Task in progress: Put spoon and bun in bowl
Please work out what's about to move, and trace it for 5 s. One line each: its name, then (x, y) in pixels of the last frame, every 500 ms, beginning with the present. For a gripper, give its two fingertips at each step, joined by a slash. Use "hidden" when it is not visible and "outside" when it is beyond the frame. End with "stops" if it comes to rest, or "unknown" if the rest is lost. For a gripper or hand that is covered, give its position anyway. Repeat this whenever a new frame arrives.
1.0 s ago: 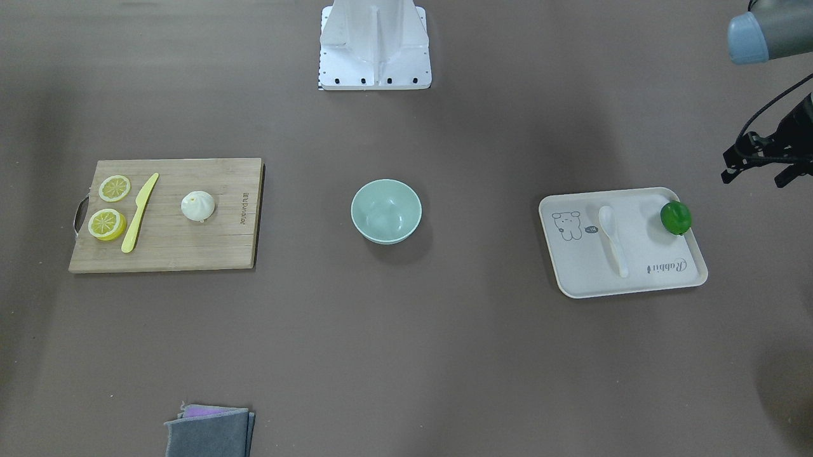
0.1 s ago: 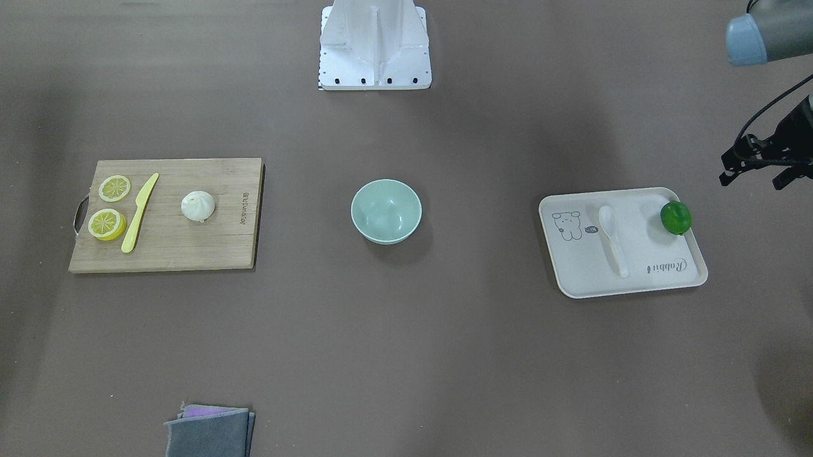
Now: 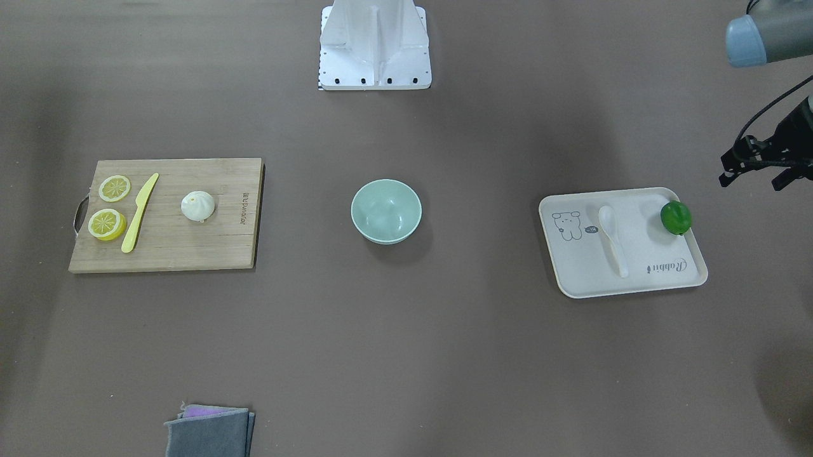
white spoon: (612, 239) (612, 239) (612, 239) (612, 239) (612, 239) (612, 237) (611, 233) (548, 229) (482, 226) (422, 223) (384, 220)
robot's left gripper: (772, 188)/(722, 184) (752, 204)/(704, 204) (678, 232)/(634, 235) (648, 244)/(608, 248) (632, 250)/(598, 255) (625, 251)/(604, 254) (616, 252)/(610, 253) (567, 246)/(560, 247) (463, 245)/(455, 245) (409, 244)/(401, 244) (388, 230)/(380, 230)
robot's right gripper: outside outside outside (72, 186)/(19, 190) (123, 187)/(72, 192) (134, 186)/(83, 191) (136, 187)/(85, 191) (148, 188)/(97, 192) (171, 187)/(121, 192) (185, 186)/(136, 191) (198, 185)/(150, 191)

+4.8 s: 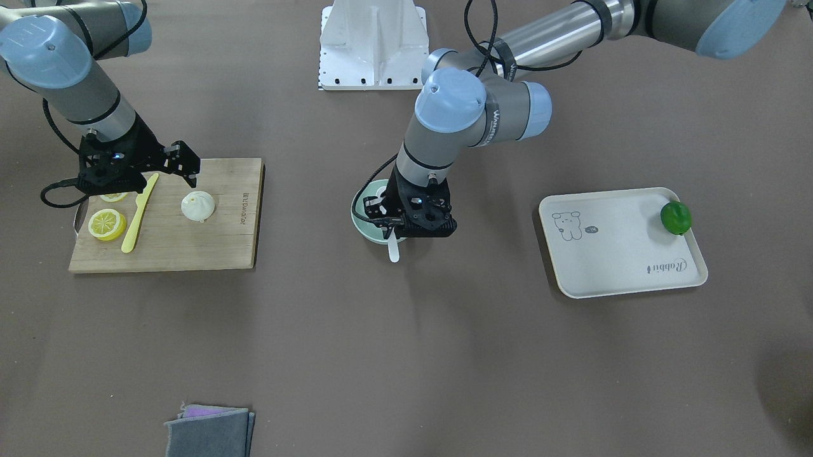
white bun: (197, 206) (197, 206) (198, 204) (199, 203) (204, 202) (281, 200) (358, 197) (375, 203) stops
robot's left gripper: (394, 235)/(386, 235) (385, 227)/(377, 227) (385, 227)/(377, 226) (398, 225)/(366, 224) (435, 226)/(387, 223) (578, 217)/(530, 206) (632, 212)/(584, 201) (634, 214)/(586, 204) (653, 216)/(604, 206) (789, 197)/(733, 185) outside
robot's right gripper: (192, 185)/(143, 191) (208, 187)/(161, 193) (214, 201)/(170, 208) (208, 206)/(182, 210) (219, 201)/(207, 203) (312, 196)/(305, 196) (369, 197)/(363, 197) (388, 195)/(368, 196) (362, 190)/(316, 192) (189, 197)/(135, 204) (6, 179)/outside

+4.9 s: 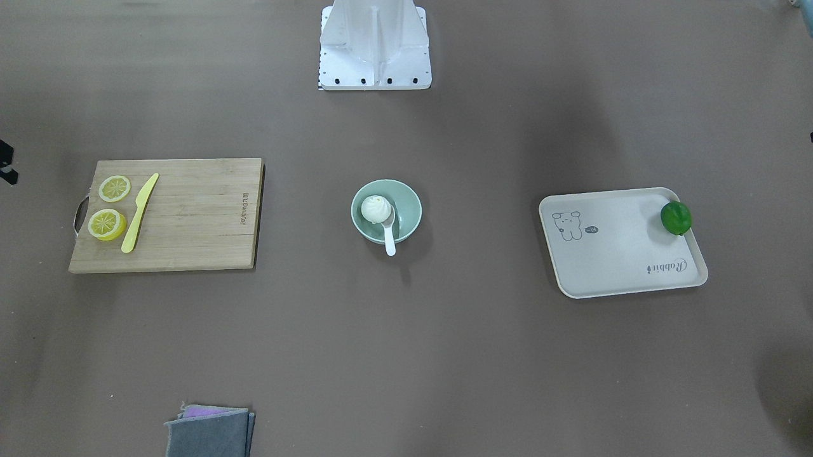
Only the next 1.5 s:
robot's left gripper: outside/(812, 141) outside outside outside
robot's right gripper: (22, 182)/outside outside stops

